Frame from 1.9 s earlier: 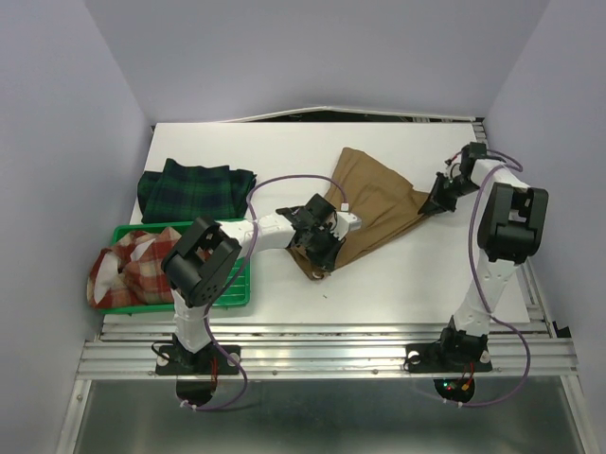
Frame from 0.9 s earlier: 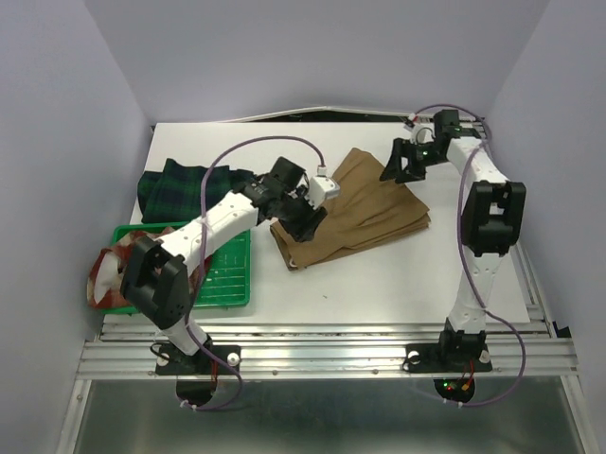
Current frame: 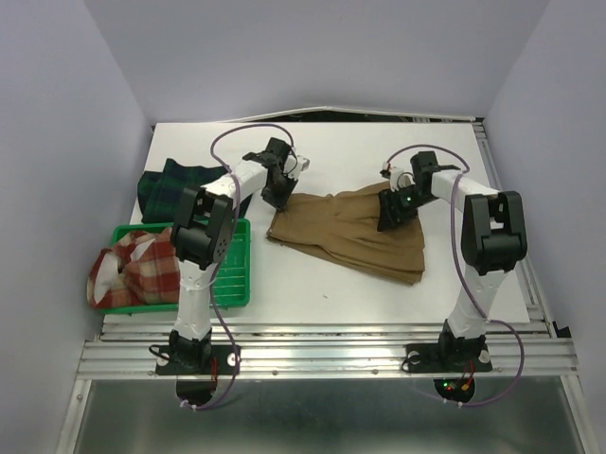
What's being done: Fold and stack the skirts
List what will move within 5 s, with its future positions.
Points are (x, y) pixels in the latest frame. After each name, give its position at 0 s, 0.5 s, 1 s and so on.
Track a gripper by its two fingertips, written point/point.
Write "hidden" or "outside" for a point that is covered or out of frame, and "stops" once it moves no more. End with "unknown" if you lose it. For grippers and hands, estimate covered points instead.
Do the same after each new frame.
brown skirt: (360, 230) (363, 230) (363, 230) (367, 223) (369, 224) (373, 229) (373, 227) (361, 215) (347, 206) stops
robot's left gripper: (280, 209)/(283, 210) (285, 167)/(295, 179) (298, 192)/(304, 205) (295, 210)/(295, 210) (300, 228)/(301, 229) (313, 242)/(316, 249) (298, 218)/(303, 227) (285, 227)/(293, 240) (307, 232)/(309, 257) (331, 257)/(326, 282) (348, 243)/(347, 265)
robot's right gripper: (381, 231)/(392, 227) (386, 183)/(400, 171) (381, 194)/(393, 180) (387, 183)/(387, 183) (358, 160)/(377, 143) (402, 146)/(431, 138) (401, 227)/(424, 231) (379, 180)/(392, 180) (359, 174)/(377, 166) (358, 218)/(365, 216) (358, 222)/(364, 221)

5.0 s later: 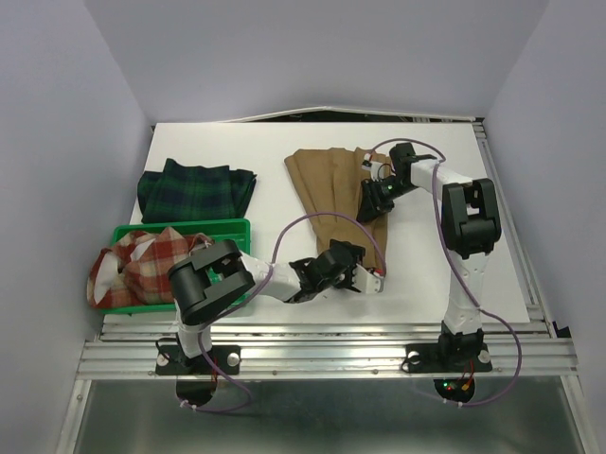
brown skirt: (346, 206) (345, 203) (342, 213) (341, 225) (335, 243) (334, 249) (334, 248) (333, 246) (333, 242) stops
robot's left gripper: (348, 243)/(347, 265) (343, 252)/(343, 252) (337, 271)/(337, 272) (337, 273)/(337, 274) (340, 243)/(339, 244) (338, 230)/(338, 231) (338, 224)/(338, 225) (335, 216)/(336, 224) (335, 198)/(338, 214) (283, 166)/(305, 181) (232, 178)/(258, 177)
robot's right gripper: (358, 222)/(364, 221) (356, 220)/(365, 218) (358, 149)/(375, 144) (344, 183)/(356, 179) (337, 216)/(339, 215) (337, 223)/(339, 222) (337, 224)/(339, 223) (332, 218)/(337, 216) (345, 187)/(356, 186) (357, 174)/(367, 171) (295, 210)/(302, 201)

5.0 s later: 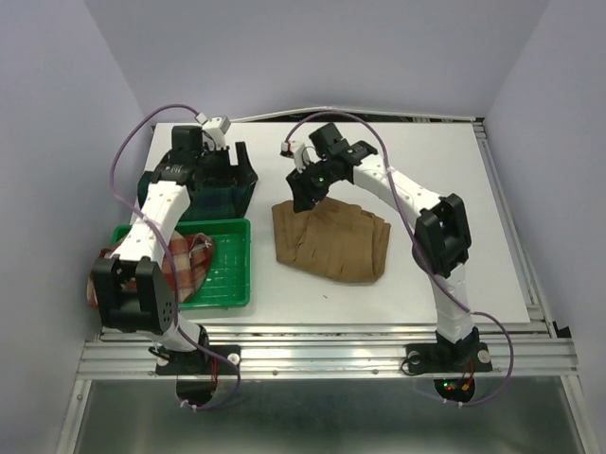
brown skirt: (332, 240) (332, 240) (332, 236) (343, 219) (346, 216) stops
robot's left gripper: (232, 178)/(258, 178) (297, 214)/(306, 219) (318, 229)/(327, 228) (294, 185)/(315, 194) (240, 177)/(262, 172) (236, 193)/(260, 186) (252, 208)/(277, 204) (241, 206)/(266, 199) (254, 219)/(278, 212) (282, 227)/(304, 220) (304, 223)/(321, 214)
robot's right gripper: (295, 210)/(302, 201) (343, 200)/(348, 198) (356, 252)/(363, 253) (370, 233)/(381, 231) (315, 190)/(329, 181) (293, 217)/(310, 207) (295, 212)/(313, 202) (290, 207)/(306, 198) (298, 208)/(299, 208) (300, 199)/(301, 199) (302, 193)/(302, 193)

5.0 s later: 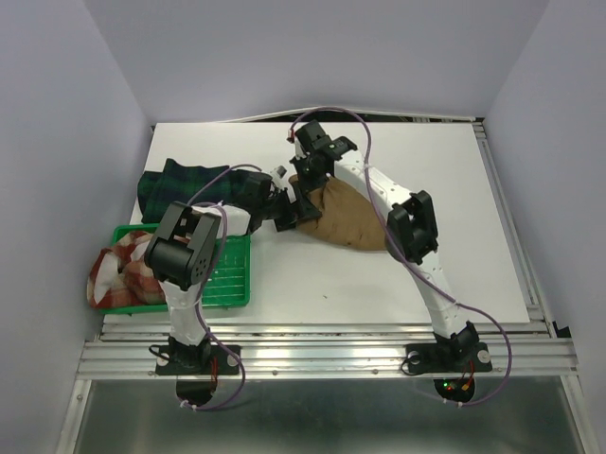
brown skirt: (348, 214) (350, 213) (350, 211) (346, 206) (303, 190) (259, 178) (225, 165) (204, 165) (197, 178) (189, 185) (187, 187)
robot's left gripper: (304, 223)/(321, 214) (317, 221)/(330, 210) (322, 218)/(327, 214) (312, 214)/(317, 211) (278, 186)/(284, 186) (233, 175)/(240, 176) (205, 160)/(212, 160) (182, 162)/(188, 161) (166, 183)/(172, 181) (153, 197)/(160, 195) (104, 179)/(136, 175)
robot's right gripper: (302, 193)/(302, 193) (305, 190)/(305, 190) (302, 189)/(310, 186) (327, 163)/(355, 157) (362, 156)/(392, 151) (362, 163)/(391, 158) (363, 164)/(392, 159) (364, 166)/(392, 161) (366, 170)/(394, 163) (366, 170)/(395, 163) (365, 175)/(393, 167)

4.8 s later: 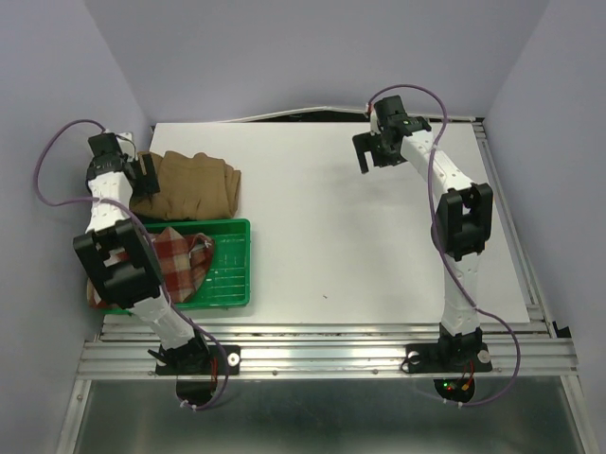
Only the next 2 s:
robot's left gripper: (125, 196)/(153, 191) (112, 158)/(142, 157) (131, 192)/(154, 189) (118, 174)/(150, 170) (204, 146)/(234, 158)
robot's right gripper: (366, 171)/(395, 163) (367, 187)/(393, 180) (377, 206)/(403, 203) (389, 199)/(415, 198) (403, 186)/(428, 187)

